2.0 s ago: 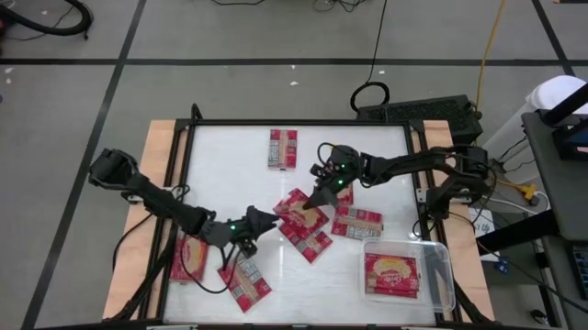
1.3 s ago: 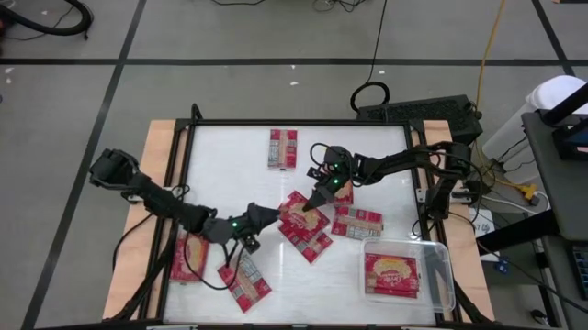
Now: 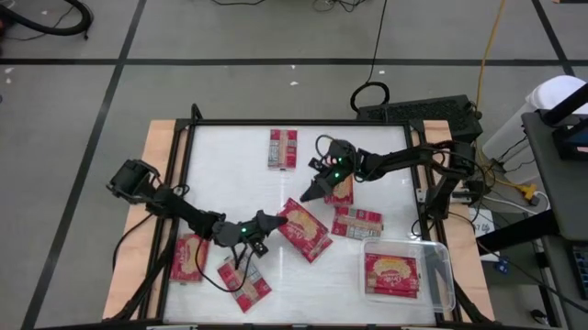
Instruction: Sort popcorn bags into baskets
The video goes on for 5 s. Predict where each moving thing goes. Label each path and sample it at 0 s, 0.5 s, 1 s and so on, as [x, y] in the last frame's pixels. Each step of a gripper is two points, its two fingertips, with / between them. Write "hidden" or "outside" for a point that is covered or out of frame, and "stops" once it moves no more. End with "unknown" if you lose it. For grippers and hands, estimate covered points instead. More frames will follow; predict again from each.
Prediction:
red popcorn bag: [301, 224] [299, 208] [300, 200] [301, 194] [301, 194] [301, 198] [301, 208] [300, 209] [299, 209] [298, 208] [302, 211]
robot's left gripper: [288, 220]/[288, 220] [282, 206]/[282, 207] [290, 199]/[290, 200] [290, 193]/[290, 195] [291, 193]/[291, 195] [290, 196]/[292, 203] [289, 203]/[292, 216] [292, 215]/[292, 216] [289, 209]/[289, 210] stops
robot's right gripper: [300, 199]/[300, 198] [303, 192]/[305, 183] [305, 201]/[308, 191] [309, 201]/[312, 192] [310, 199]/[311, 193] [310, 198]/[310, 197] [313, 208]/[313, 207] [312, 212]/[313, 211] [307, 205]/[309, 199] [303, 209]/[304, 202] [310, 209]/[311, 208]

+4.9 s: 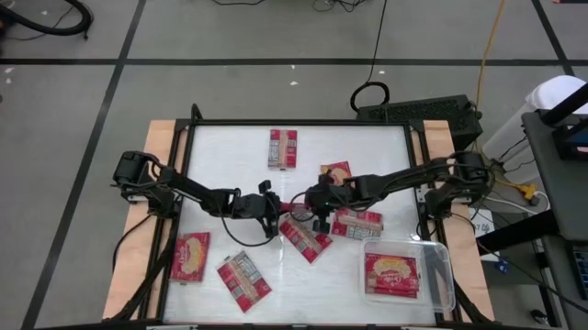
red popcorn bag: [299, 208] [318, 221] [348, 224] [383, 244] [390, 257] [390, 268] stops
robot's left gripper: [290, 206]/[290, 210] [287, 201]/[290, 215] [286, 203]/[289, 214] [285, 204]/[288, 214] [285, 204]/[287, 214] [285, 204]/[287, 214] [285, 204]/[287, 214] [285, 204]/[287, 214] [285, 207]/[287, 217] [280, 226]/[279, 237] [282, 223]/[281, 234]
robot's right gripper: [306, 208]/[307, 207] [325, 222]/[326, 221] [360, 228]/[360, 227] [396, 248]/[396, 247] [404, 254]/[404, 253] [398, 272]/[398, 268] [399, 287]/[401, 279] [372, 287]/[372, 281] [330, 235]/[331, 232] [300, 227]/[300, 224] [292, 219]/[292, 216]

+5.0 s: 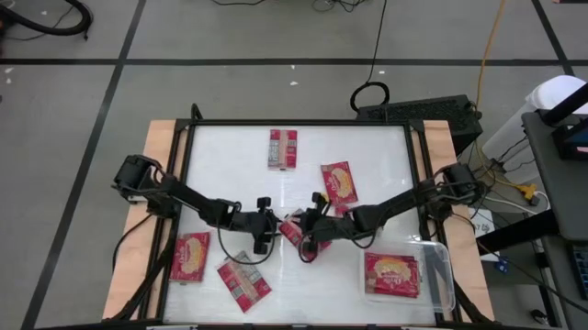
red popcorn bag: [305, 236] [310, 237] [310, 231] [304, 215] [301, 206] [299, 202] [297, 198] [297, 197] [296, 193] [294, 187] [291, 193]
robot's left gripper: [282, 223]/[281, 234] [285, 225]/[285, 234] [286, 221]/[286, 221] [281, 203]/[281, 203] [281, 194]/[281, 194] [279, 186]/[279, 186] [279, 186]/[279, 186] [278, 186]/[278, 186] [280, 181]/[280, 181] [282, 175]/[282, 175] [283, 181]/[283, 181]
robot's right gripper: [292, 219]/[292, 216] [290, 221]/[291, 218] [291, 224]/[292, 221] [292, 219]/[293, 216] [297, 229]/[300, 218] [301, 229]/[305, 216] [301, 223]/[306, 210] [302, 223]/[307, 209] [291, 209]/[298, 195] [286, 195]/[294, 183] [290, 188]/[298, 179]

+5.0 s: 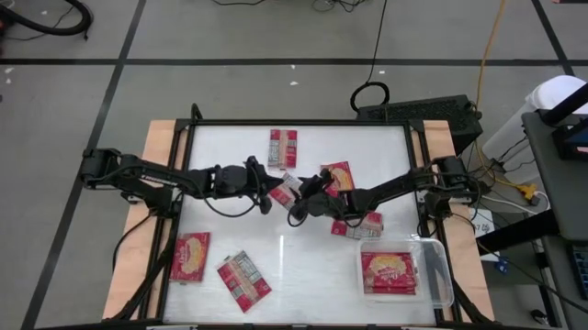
red popcorn bag: [291, 193] [293, 195] [295, 194] [296, 191] [295, 191] [295, 186] [296, 181] [300, 175] [294, 173] [290, 181] [287, 178]
robot's left gripper: [283, 181]/[283, 181] [267, 189]/[269, 197] [273, 192]/[275, 203] [276, 195]/[277, 197] [273, 189]/[277, 203] [278, 192]/[278, 193] [275, 184]/[275, 184] [281, 179]/[281, 180] [282, 183]/[282, 184] [282, 186]/[283, 189] [274, 170]/[280, 183]
robot's right gripper: [290, 188]/[298, 179] [291, 208]/[293, 198] [290, 208]/[293, 198] [290, 213]/[292, 202] [290, 213]/[292, 203] [291, 210]/[294, 199] [295, 195]/[298, 185] [295, 186]/[299, 176] [297, 179]/[300, 173] [297, 180]/[297, 180] [295, 182]/[296, 182]

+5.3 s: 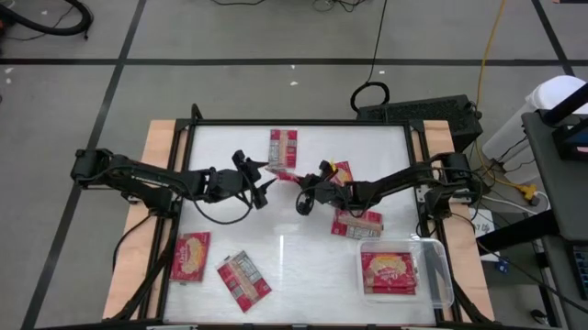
red popcorn bag: [286, 176] [284, 172] [282, 168] [279, 162] [280, 161] [281, 163] [285, 175] [292, 193] [302, 215] [307, 229] [306, 229]
robot's left gripper: [269, 163]/[276, 178] [268, 179]/[273, 194] [262, 196]/[268, 217] [265, 180]/[275, 196] [268, 164]/[276, 177] [273, 167]/[277, 173] [273, 176]/[274, 177] [277, 198]/[277, 199] [290, 222]/[290, 224] [289, 230]/[289, 231] [290, 233]/[289, 234]
robot's right gripper: [295, 179]/[296, 178] [296, 167]/[296, 166] [289, 171]/[289, 170] [287, 167]/[288, 167] [287, 167]/[287, 166] [288, 166]/[288, 166] [285, 175]/[288, 174] [303, 194]/[307, 187] [314, 214]/[318, 201] [310, 237]/[311, 225] [311, 234]/[311, 222]

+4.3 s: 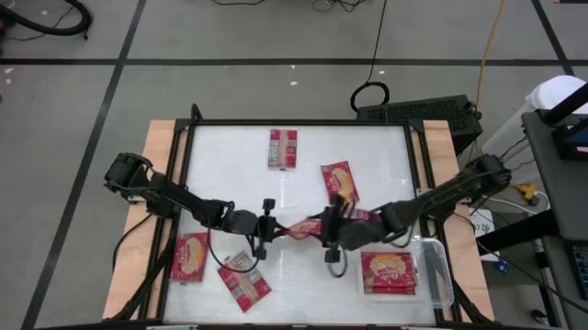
red popcorn bag: [307, 228] [307, 229] [306, 230] [309, 228] [315, 222] [322, 216] [345, 236] [372, 262] [382, 268] stops
robot's left gripper: [290, 231]/[290, 233] [290, 230]/[290, 232] [290, 233]/[290, 234] [288, 232]/[287, 235] [283, 232]/[282, 235] [275, 234]/[275, 237] stops
robot's right gripper: [307, 231]/[309, 218] [314, 237]/[313, 225] [307, 235]/[307, 228] [308, 233]/[308, 231] [314, 229]/[314, 228] [331, 216]/[331, 215] [363, 233]/[363, 232] [386, 265]/[386, 264] [402, 264]/[402, 263] [400, 257]/[400, 257] [393, 260]/[393, 256]

